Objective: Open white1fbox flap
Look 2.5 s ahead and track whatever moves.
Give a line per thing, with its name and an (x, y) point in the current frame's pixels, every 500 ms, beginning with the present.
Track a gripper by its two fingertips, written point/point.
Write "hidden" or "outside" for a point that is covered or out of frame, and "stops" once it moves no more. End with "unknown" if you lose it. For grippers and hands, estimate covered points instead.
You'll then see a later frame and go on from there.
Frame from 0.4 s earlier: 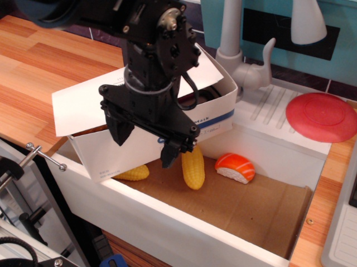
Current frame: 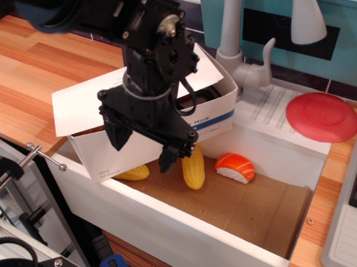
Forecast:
white box flap with black tape: (133, 88) (133, 88) (131, 83) (119, 54) (110, 37) (109, 36)
black robot gripper: (118, 150)/(163, 172) (135, 144)/(178, 165) (131, 132)/(171, 156) (114, 76)/(151, 103) (100, 37)/(133, 63) (95, 27)/(124, 51)

